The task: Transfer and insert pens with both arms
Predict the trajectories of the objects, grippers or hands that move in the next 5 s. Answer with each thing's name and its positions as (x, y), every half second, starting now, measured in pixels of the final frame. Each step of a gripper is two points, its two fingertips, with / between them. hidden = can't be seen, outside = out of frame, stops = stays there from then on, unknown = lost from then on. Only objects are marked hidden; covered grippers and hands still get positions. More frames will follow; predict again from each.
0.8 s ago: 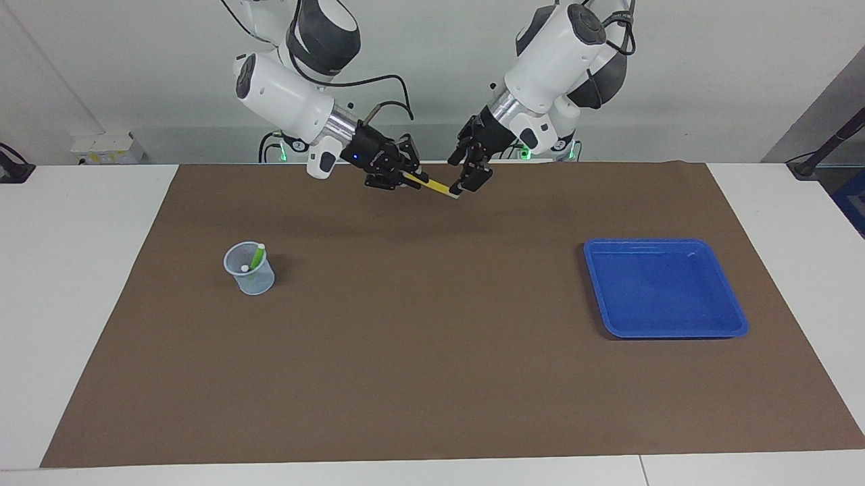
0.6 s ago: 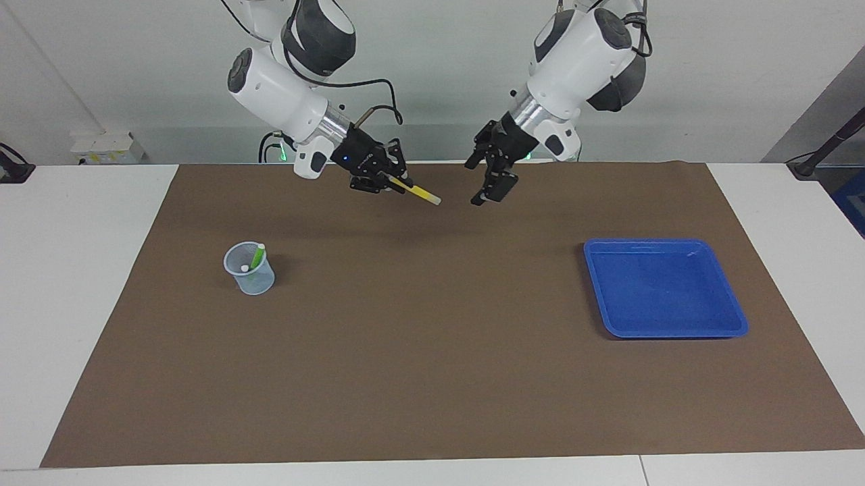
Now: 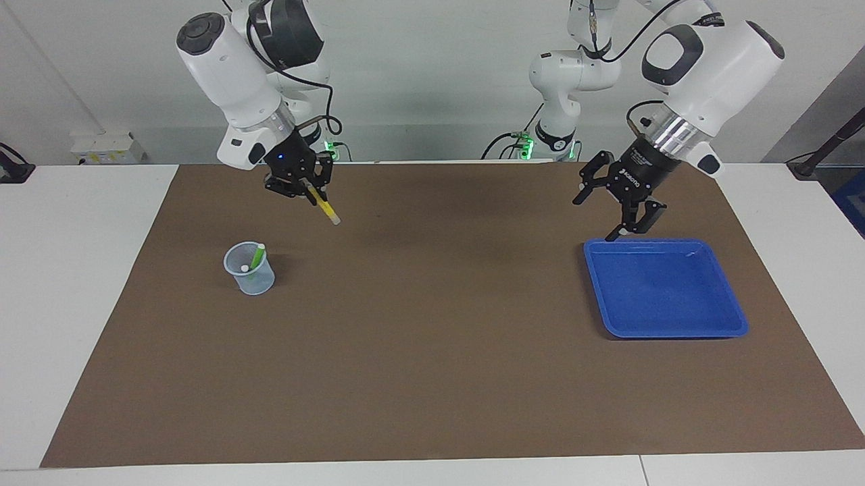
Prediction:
yellow pen: (322, 203) (267, 208) (248, 226) (240, 240) (243, 249) (245, 258) (248, 266) (256, 270) stops
robot's left gripper: (609, 239)/(578, 205) (632, 242)/(601, 210) (637, 234)/(626, 205) (637, 217)/(652, 195) (640, 202)/(676, 193) (641, 186)/(684, 181) (636, 195)/(679, 190) (632, 195)/(674, 192) (632, 202)/(674, 200) stops
robot's right gripper: (317, 202)/(325, 199) (263, 207)/(272, 205) (230, 226)/(239, 224) (234, 236)/(243, 233) (237, 244)/(246, 241) (238, 259)/(246, 257) (237, 265)/(248, 262) (216, 264)/(256, 254) (207, 254)/(251, 244) (197, 245)/(244, 237) (193, 235)/(241, 230)

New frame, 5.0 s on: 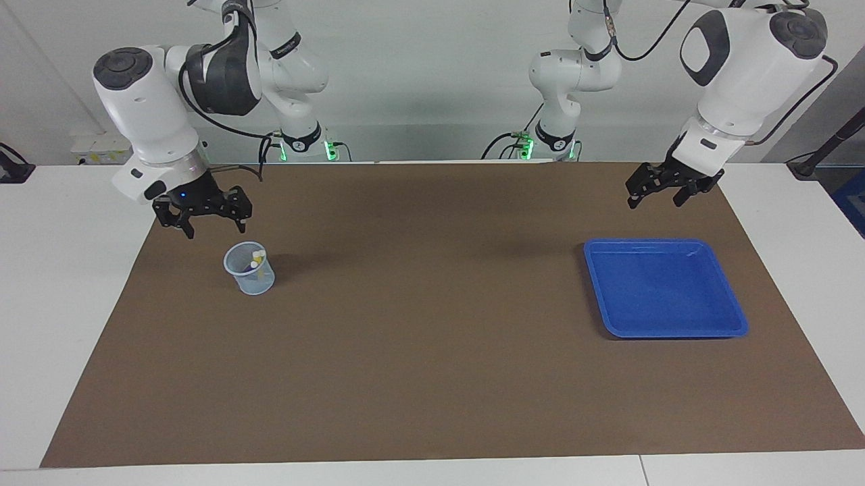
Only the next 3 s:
robot's left gripper: (634, 205)/(676, 202) (637, 209)/(679, 207) (634, 209)/(677, 207) (639, 202)/(683, 199) stops
robot's right gripper: (193, 236)/(241, 230) (192, 216)/(242, 210) (186, 208)/(235, 203) (185, 202)/(235, 198) (198, 201)/(247, 199) stops

